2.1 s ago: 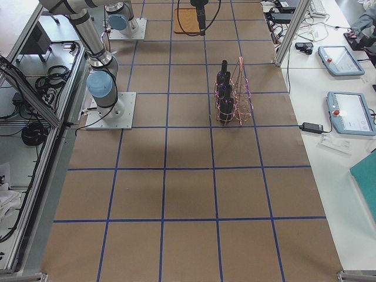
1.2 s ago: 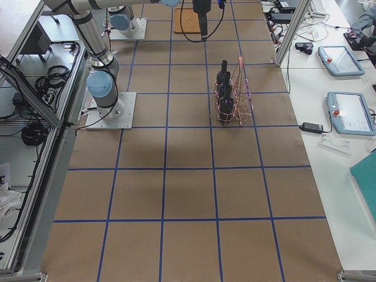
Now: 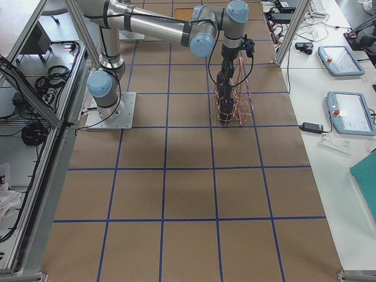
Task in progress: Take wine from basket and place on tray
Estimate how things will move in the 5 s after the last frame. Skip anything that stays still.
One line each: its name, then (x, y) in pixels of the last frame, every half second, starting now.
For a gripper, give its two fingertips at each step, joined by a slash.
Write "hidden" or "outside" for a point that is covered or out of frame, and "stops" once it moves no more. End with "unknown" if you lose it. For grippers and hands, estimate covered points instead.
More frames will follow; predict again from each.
dark wine bottle: (225, 93) (226, 87) (227, 82) (217, 73) (203, 64) (192, 55) (188, 49) (184, 44) (182, 45) stops
robot's right gripper: (226, 69)/(228, 81) (227, 73)/(228, 81) (230, 67)/(231, 72) (220, 43)/(221, 47) (198, 42)/(198, 46) (195, 32)/(194, 36) (186, 25)/(184, 28) (184, 24)/(182, 27) (184, 25)/(182, 28) (188, 19)/(184, 27) (195, 21)/(194, 31)

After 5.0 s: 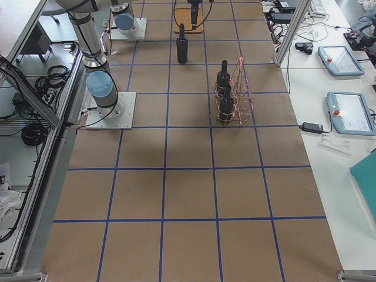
dark wine bottle: (182, 47) (182, 47) (182, 47) (182, 47) (182, 47) (182, 47) (182, 47) (182, 47) (182, 47) (182, 47) (184, 39)
robot's left gripper: outside outside (186, 0)/(183, 7) (187, 13)/(182, 20) (187, 24)/(182, 31) (187, 28)/(182, 35) (186, 30)/(182, 35) (185, 29)/(181, 35) (185, 31)/(181, 36) (185, 32)/(182, 35) (186, 28)/(184, 31)
robot's right gripper: (195, 21)/(194, 30) (199, 27)/(200, 37) (198, 24)/(199, 35) (199, 23)/(200, 34) stops

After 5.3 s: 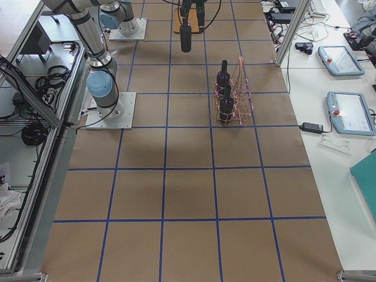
dark wine bottle: (186, 35) (190, 22) (194, 9) (195, 3) (193, 3) (191, 4) (190, 6) stops
robot's left gripper: (187, 20)/(186, 23) (194, 5)/(193, 8) outside outside outside outside outside outside outside outside outside

